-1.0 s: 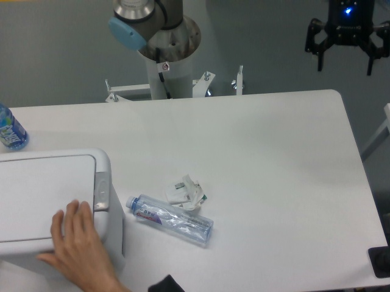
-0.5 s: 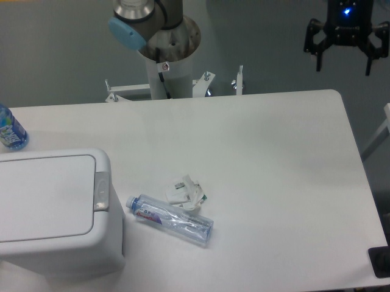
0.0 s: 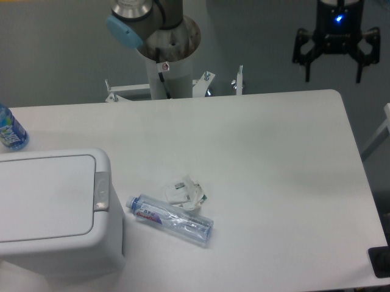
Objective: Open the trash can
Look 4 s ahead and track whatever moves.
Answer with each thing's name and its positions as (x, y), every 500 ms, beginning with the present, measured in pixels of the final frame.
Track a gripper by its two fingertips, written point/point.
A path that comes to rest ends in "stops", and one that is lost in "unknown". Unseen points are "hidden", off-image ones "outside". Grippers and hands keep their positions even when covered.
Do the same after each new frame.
gripper: (359, 77)/(312, 77) (306, 122)/(259, 128) (238, 166)/(192, 174) (186, 181)/(138, 185) (162, 187)/(113, 191) (157, 192)/(109, 195) (158, 193)/(110, 197) (158, 195)/(110, 198) (163, 195)/(113, 198)

